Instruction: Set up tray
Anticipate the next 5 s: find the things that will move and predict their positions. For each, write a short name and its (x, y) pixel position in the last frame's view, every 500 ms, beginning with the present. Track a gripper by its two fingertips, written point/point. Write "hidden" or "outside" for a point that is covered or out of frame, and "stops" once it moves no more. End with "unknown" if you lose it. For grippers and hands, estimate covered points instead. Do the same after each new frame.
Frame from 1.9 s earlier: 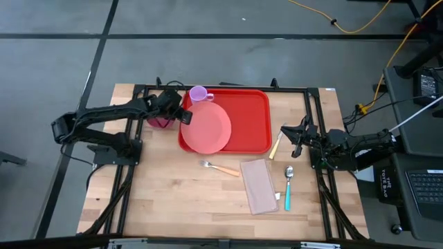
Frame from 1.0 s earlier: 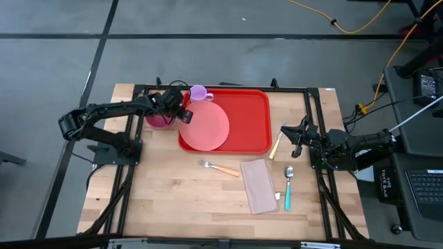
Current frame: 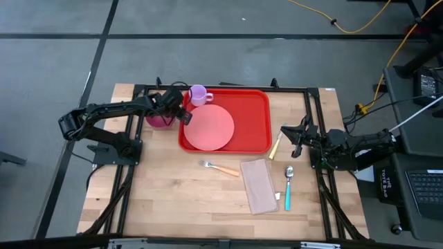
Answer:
robot's left gripper: (183, 111)/(186, 113) (186, 102)/(188, 104) (194, 95)/(194, 95) (194, 100)/(194, 100) (190, 101)/(190, 101) (178, 101)/(178, 101) (175, 105)/(175, 105) (172, 107)/(175, 110) (171, 116)/(176, 121) (169, 120)/(174, 124) (169, 122)/(173, 126)

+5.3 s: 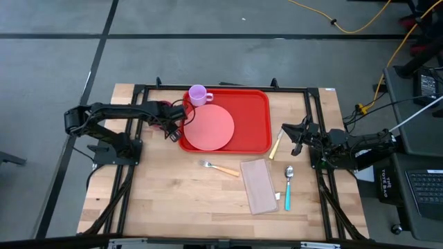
magenta bowl: (160, 114) (158, 111) (160, 110) (180, 114) (201, 118) (205, 119) stops
robot's left gripper: (168, 124)/(172, 128) (166, 126)/(166, 126) (164, 122)/(165, 122) (182, 121)/(182, 121) (201, 128)/(201, 129) (202, 134)/(202, 134) (203, 135)/(203, 135) (204, 134)/(204, 135) (204, 134)/(204, 135) (204, 132)/(203, 136) (203, 125)/(203, 130)

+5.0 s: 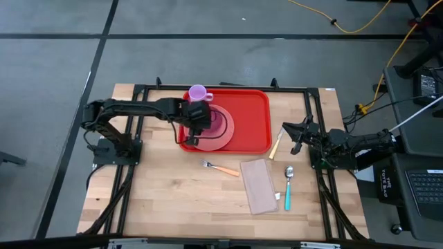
robot's left gripper: (203, 125)/(203, 130) (191, 126)/(191, 126) (193, 126)/(193, 126) (195, 128)/(195, 128) (196, 126)/(196, 126) stops
robot's right gripper: (282, 125)/(283, 123) (282, 125)/(283, 123) (282, 126)/(283, 124) (283, 124)/(284, 122) (281, 126)/(282, 126) (271, 148)/(271, 148) (271, 171)/(271, 171) (279, 183)/(280, 183) (283, 187)/(284, 185) (285, 201)/(285, 193) (286, 213)/(286, 205)

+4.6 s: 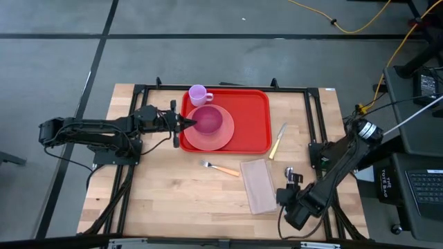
robot's right gripper: (285, 202)/(286, 194) (284, 215)/(284, 207) (278, 215)/(278, 207) (277, 214)/(277, 206) (278, 212)/(276, 205) (278, 210)/(276, 203) (279, 211)/(276, 205) (277, 208)/(274, 202) (276, 207)/(273, 201) (274, 205)/(274, 203) (277, 202)/(277, 201)

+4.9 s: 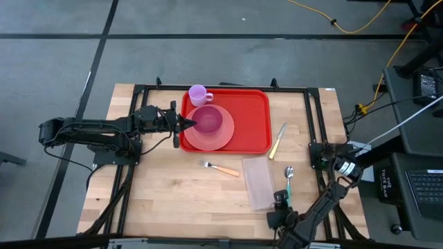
pale pink folded napkin: (260, 183) (257, 171) (255, 159) (253, 142) (252, 123) (251, 104) (249, 116) (248, 119) (248, 113) stops
robot's right gripper: (276, 203)/(275, 203) (270, 195)/(270, 194) (265, 163)/(265, 163) (269, 129)/(270, 128) (265, 107)/(265, 106) (260, 99)/(260, 98) (258, 119)/(258, 118) (255, 123)/(255, 122) (253, 114)/(253, 113) (255, 117)/(255, 116) (259, 123)/(259, 123)

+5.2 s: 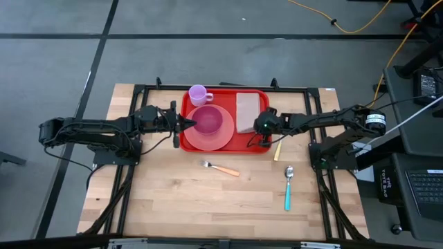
robot's left gripper: (197, 123)/(197, 123) (197, 123)/(197, 123) (197, 123)/(197, 123) (197, 123)/(197, 123) (197, 123)/(197, 123) (197, 122)/(197, 122) (196, 121)/(196, 121) (196, 121)/(196, 121) (195, 125)/(195, 125) (195, 132)/(195, 132) (195, 133)/(195, 133)
robot's right gripper: (258, 127)/(258, 127) (258, 133)/(259, 129) (256, 135)/(257, 128) (259, 136)/(260, 126) (253, 132)/(254, 122) (243, 133)/(243, 130) (233, 151)/(233, 150) (226, 155)/(226, 154) (223, 167)/(223, 162) (222, 173)/(223, 165) (223, 174)/(224, 166)

